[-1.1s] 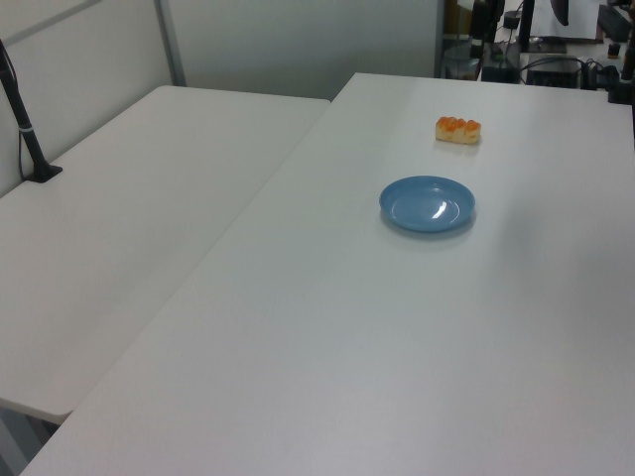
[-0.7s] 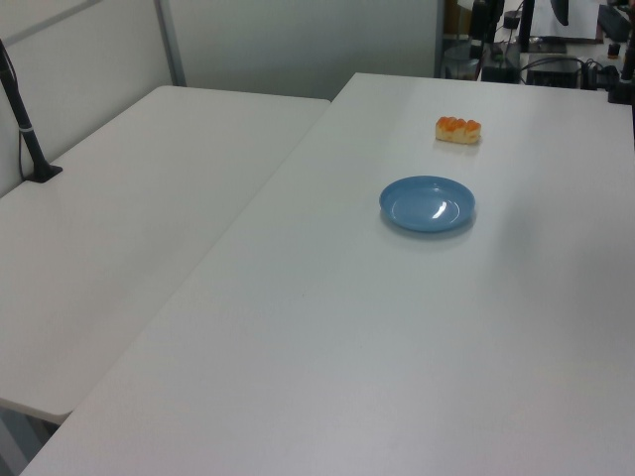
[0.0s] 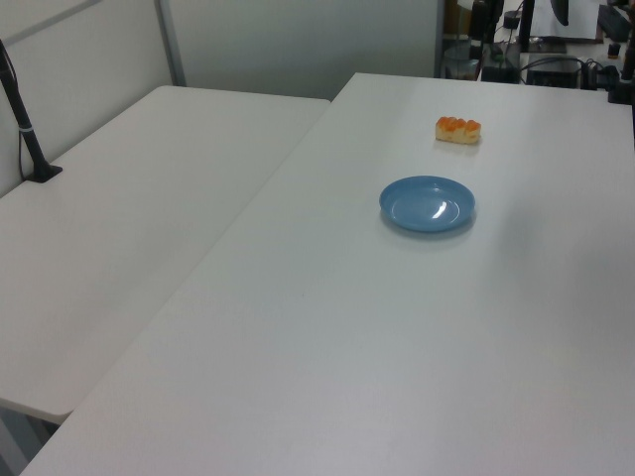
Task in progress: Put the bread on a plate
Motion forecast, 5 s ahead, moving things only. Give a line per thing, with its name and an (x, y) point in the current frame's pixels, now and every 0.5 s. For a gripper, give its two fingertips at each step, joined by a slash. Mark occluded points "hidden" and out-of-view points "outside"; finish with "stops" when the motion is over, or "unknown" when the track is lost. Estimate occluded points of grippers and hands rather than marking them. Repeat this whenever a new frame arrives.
bread roll: (458, 130) (458, 130) (458, 130) (458, 130) (458, 130) (458, 130) (458, 130) (458, 130) (458, 130) (456, 129) (451, 113)
gripper: (486, 43)/(474, 58) (487, 40)/(475, 55) (489, 39)/(476, 54) (503, 27)/(487, 39) (503, 32)/(482, 43) (492, 62)/(479, 78) (477, 93)/(471, 110) (476, 112)/(466, 125) (473, 119)/(460, 132) (464, 132)/(454, 140) (456, 117)/(449, 123)

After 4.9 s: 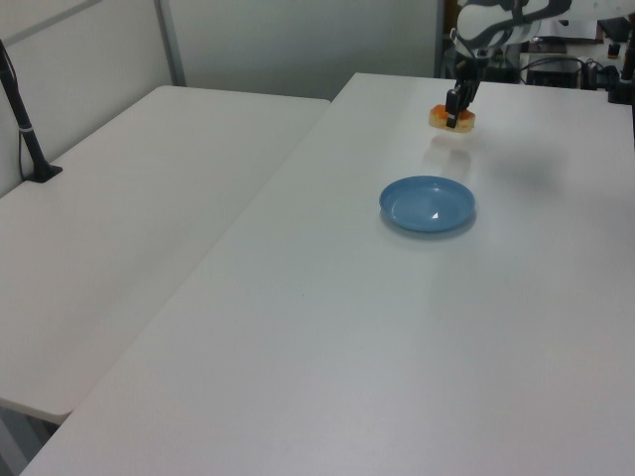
bread roll: (451, 119) (451, 89) (452, 86) (441, 129) (429, 165) (422, 185) (422, 194) (425, 198) stops
gripper: (458, 122)/(451, 127) (457, 88)/(450, 92) (460, 89)/(451, 93) (448, 134)/(438, 140) (438, 165)/(427, 173) (430, 189)/(419, 197) (434, 184)/(414, 200) (437, 166)/(415, 182) (484, 75)/(464, 90) (491, 47)/(475, 61) (487, 48)/(478, 63)

